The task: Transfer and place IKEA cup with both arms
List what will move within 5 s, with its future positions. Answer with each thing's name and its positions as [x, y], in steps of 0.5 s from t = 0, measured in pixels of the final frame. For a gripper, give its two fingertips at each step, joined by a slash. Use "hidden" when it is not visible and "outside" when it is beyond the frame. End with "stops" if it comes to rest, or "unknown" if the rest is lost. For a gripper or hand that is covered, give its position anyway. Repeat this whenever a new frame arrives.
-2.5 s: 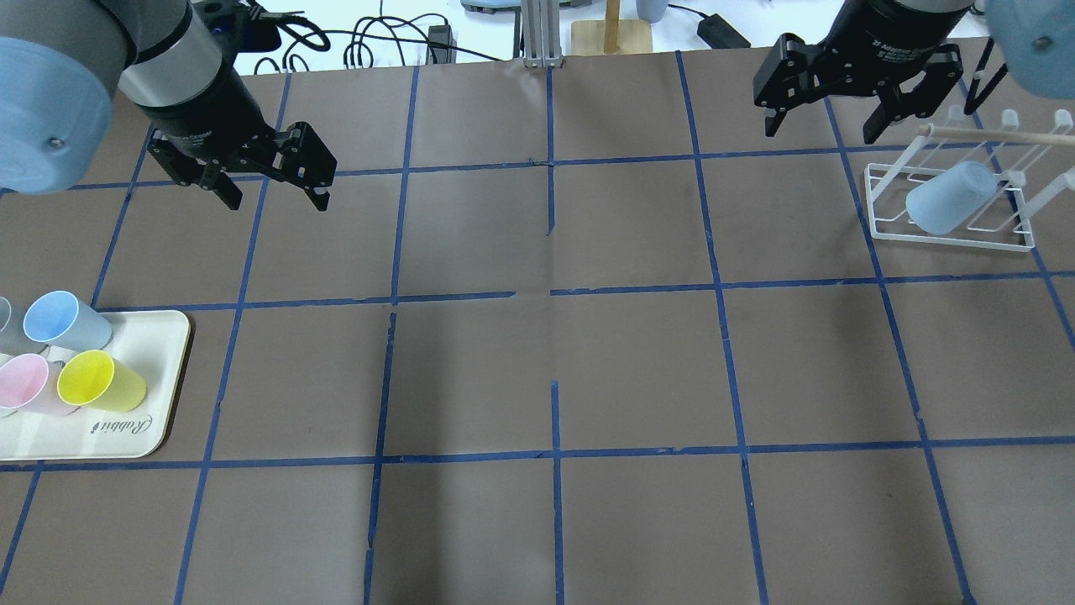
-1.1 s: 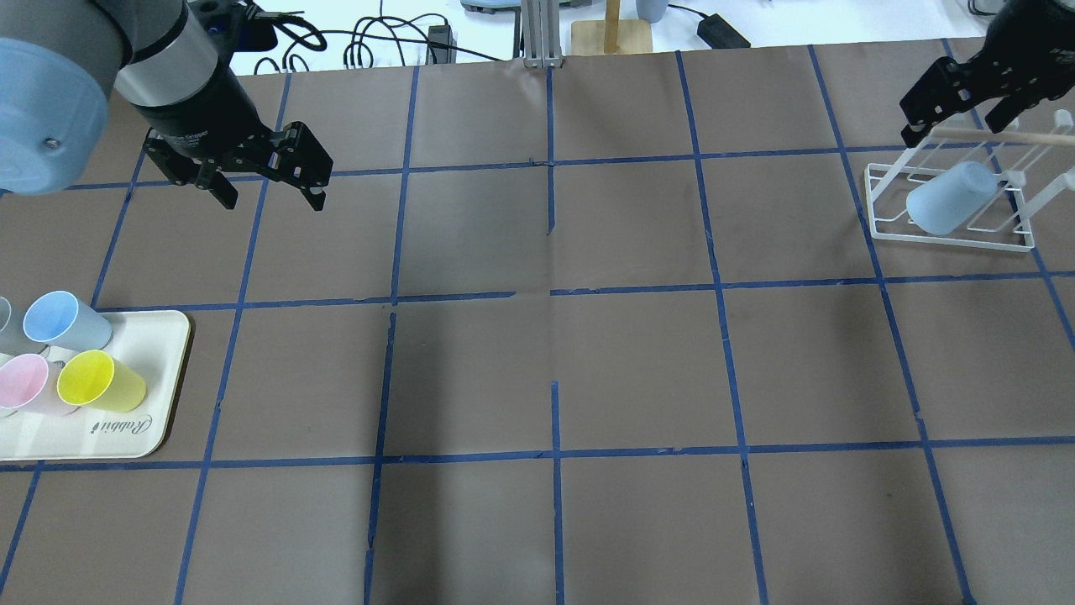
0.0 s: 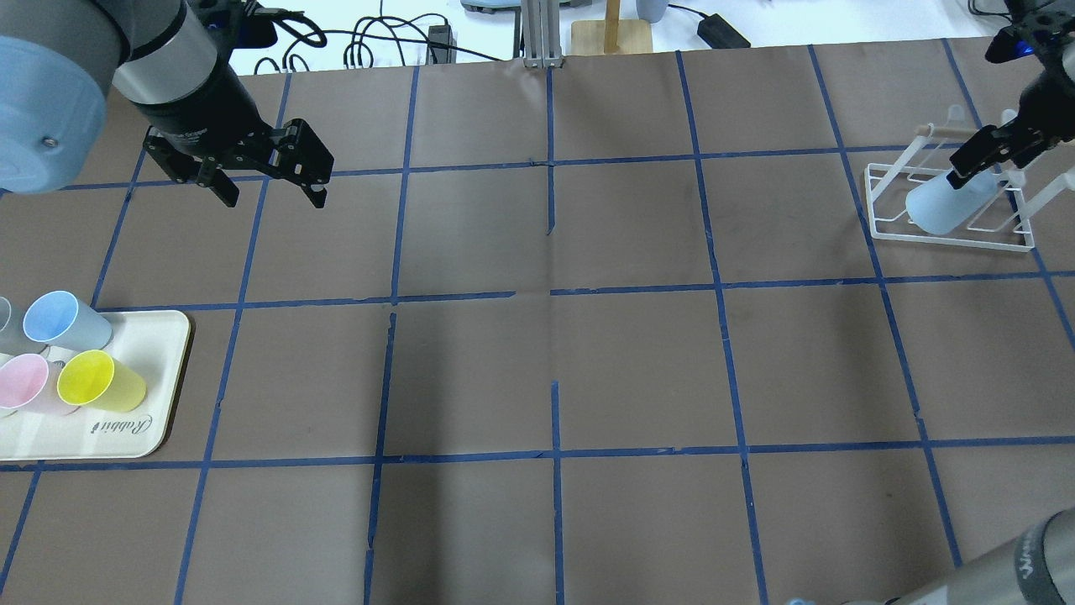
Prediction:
light blue plastic cup: [952, 198] [952, 198] [952, 198] [952, 198] [952, 198] [953, 194] [978, 176] [997, 151] [901, 108] [791, 64] [632, 23]
robot's left gripper: [239, 200]/[319, 201] [240, 200]/[320, 201] [239, 199]/[318, 200] [239, 200]/[318, 202] [238, 198]/[317, 200] [225, 187]/[308, 189] [231, 187]/[313, 189] [230, 187]/[312, 187] [253, 188]/[332, 182] [307, 158]/[377, 137] [384, 90]/[428, 17]
robot's right gripper: [957, 178]/[1017, 160] [949, 179]/[1007, 161] [939, 182]/[996, 165] [935, 186]/[988, 170] [934, 188]/[979, 175] [939, 184]/[979, 172] [957, 167]/[999, 154] [1014, 142]/[1063, 127] [953, 102]/[993, 100] [786, 31]/[807, 54] outside/[656, 21]

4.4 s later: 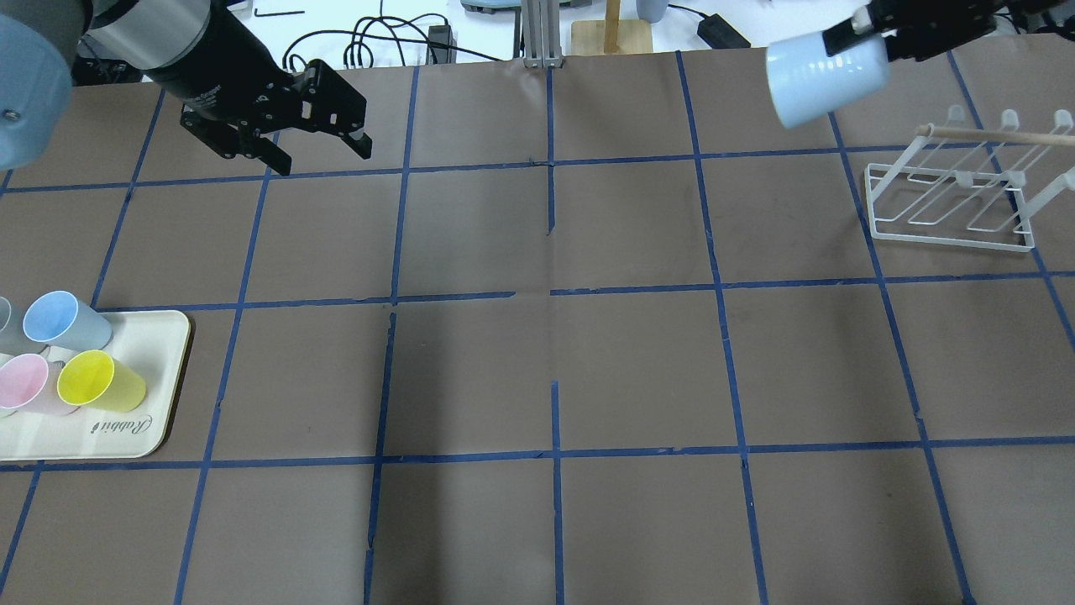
light blue plastic cup: [826, 74] [662, 29] [564, 20] [537, 7] [531, 11] [528, 17] [530, 19] [508, 6] [478, 7] [428, 57] [358, 135]
robot's left gripper: [293, 168]/[366, 152] [370, 105]/[421, 45] [410, 27]/outside outside outside [521, 1]/outside outside outside outside [446, 19]/[447, 13] [387, 114]/[389, 111]
robot's right gripper: [825, 47]/[849, 65] outside/[680, 23] outside/[595, 19] outside/[571, 2] outside/[543, 2] outside/[540, 1] outside/[553, 1] outside outside/[675, 49] [726, 81]/[799, 115] [727, 118]/[812, 135]

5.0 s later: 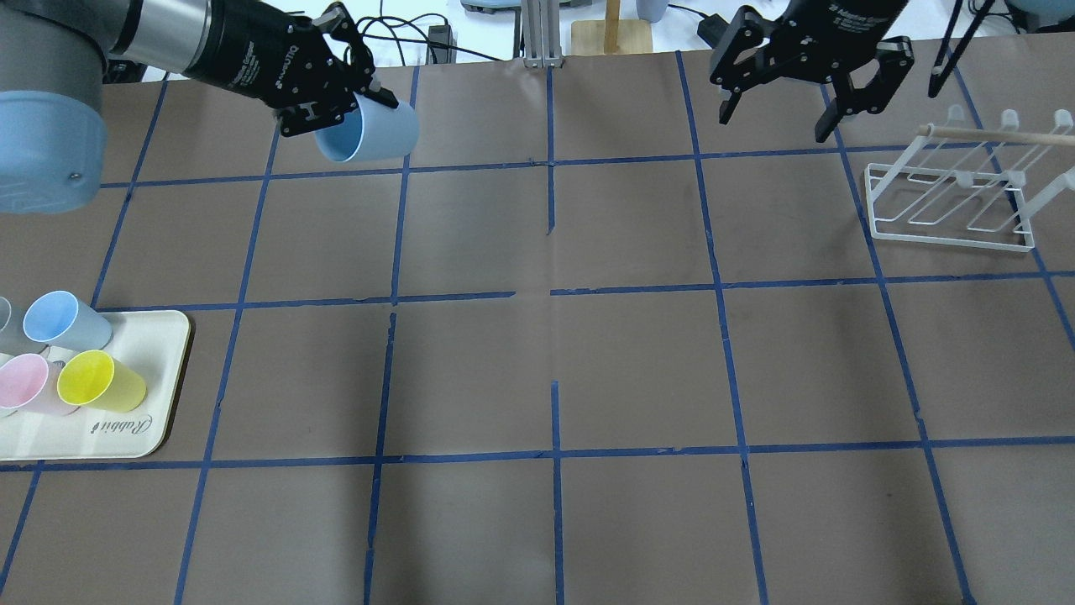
light blue plastic cup: [368, 129] [249, 196] [151, 248] [122, 280] [102, 300] [99, 319] [110, 329] [123, 336] stops
robot's left gripper: [393, 106]/[395, 103] [285, 188]/[288, 187] [184, 245]/[188, 245] [150, 281]/[153, 281] [126, 302]/[129, 302] [119, 319]/[122, 320] [130, 327]/[133, 328] [112, 321]/[150, 327] [96, 266]/[151, 266] [132, 189]/[198, 183] [210, 166]/[287, 164]
robot's right gripper: [731, 117]/[816, 135] [711, 121]/[796, 136] [719, 135]/[806, 147] [721, 153]/[808, 164] stops

